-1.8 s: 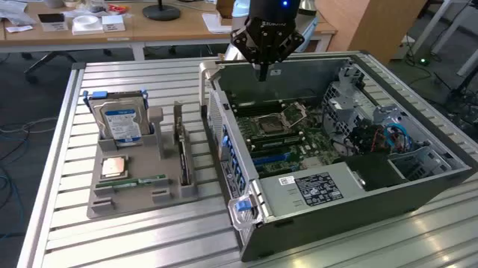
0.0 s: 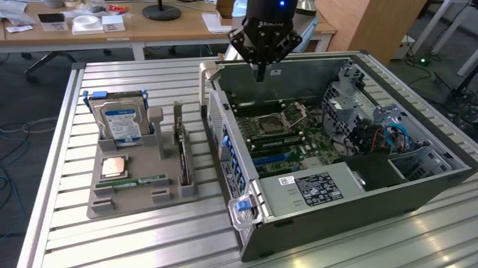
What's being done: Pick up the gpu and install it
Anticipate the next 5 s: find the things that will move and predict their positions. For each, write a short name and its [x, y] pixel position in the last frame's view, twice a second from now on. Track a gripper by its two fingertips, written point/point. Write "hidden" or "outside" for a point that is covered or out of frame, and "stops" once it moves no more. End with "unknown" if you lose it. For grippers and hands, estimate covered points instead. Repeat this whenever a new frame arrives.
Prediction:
gripper: [257, 79]/[257, 79] [254, 79]/[254, 80] [251, 80]/[251, 80] [248, 80]/[248, 80] [245, 80]/[244, 80] [242, 81]/[241, 81] [239, 81]/[239, 81] [236, 81]/[236, 81] [232, 82]/[231, 82] [228, 82]/[228, 82] [224, 82]/[224, 82]

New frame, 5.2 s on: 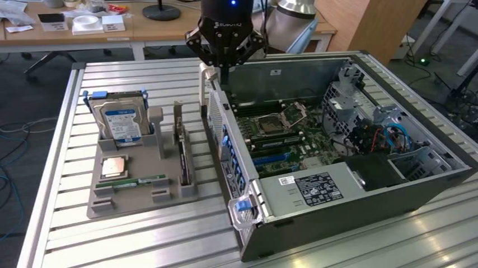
gripper: [222, 82]/[222, 82] [218, 83]/[218, 83] [214, 83]/[213, 83] [209, 84]/[209, 84] [204, 84]/[204, 84] [200, 85]/[199, 85] [194, 85]/[194, 85] [189, 86]/[188, 86] [184, 86]/[184, 86] [181, 87]/[180, 87] [180, 87]/[179, 87]

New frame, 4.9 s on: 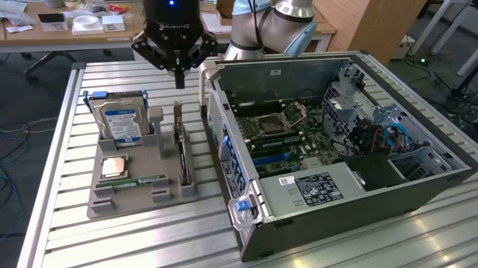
gripper: [180, 87]/[180, 87] [179, 87]/[178, 87] [177, 87]/[177, 87] [175, 87]/[175, 87] [174, 88]/[173, 88] [171, 88]/[171, 88] [171, 88]/[171, 88] [171, 88]/[171, 89] [171, 90]/[171, 90] stops

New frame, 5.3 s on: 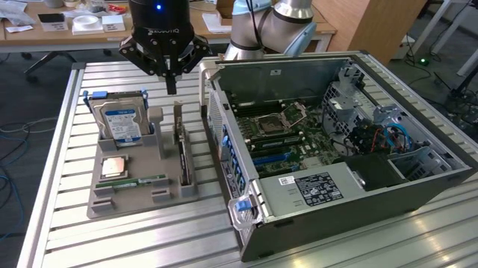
gripper: [172, 93]/[171, 93] [172, 94]/[171, 94] [172, 95]/[172, 95] [172, 96]/[172, 96] [172, 96]/[172, 96] [172, 96]/[172, 96] [172, 96]/[172, 96] [176, 96]/[167, 97] [182, 95]/[162, 97] stops

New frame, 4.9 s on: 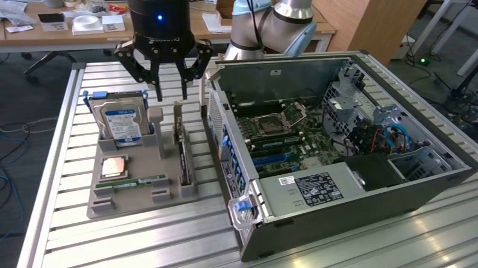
gripper: [183, 98]/[161, 99] [184, 102]/[161, 103] [184, 105]/[162, 106] [184, 107]/[162, 109] [184, 109]/[163, 111] [184, 110]/[163, 112] [184, 112]/[163, 114] [184, 113]/[163, 115] [185, 116]/[164, 118] [185, 118]/[164, 120] [185, 120]/[164, 122]

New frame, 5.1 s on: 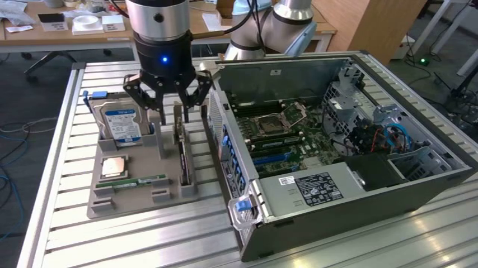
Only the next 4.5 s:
gripper: [185, 121]/[164, 123] [185, 122]/[165, 124] [185, 124]/[165, 126] [186, 127]/[165, 129] [186, 130]/[166, 132] [186, 130]/[166, 132] [186, 131]/[166, 133] stops

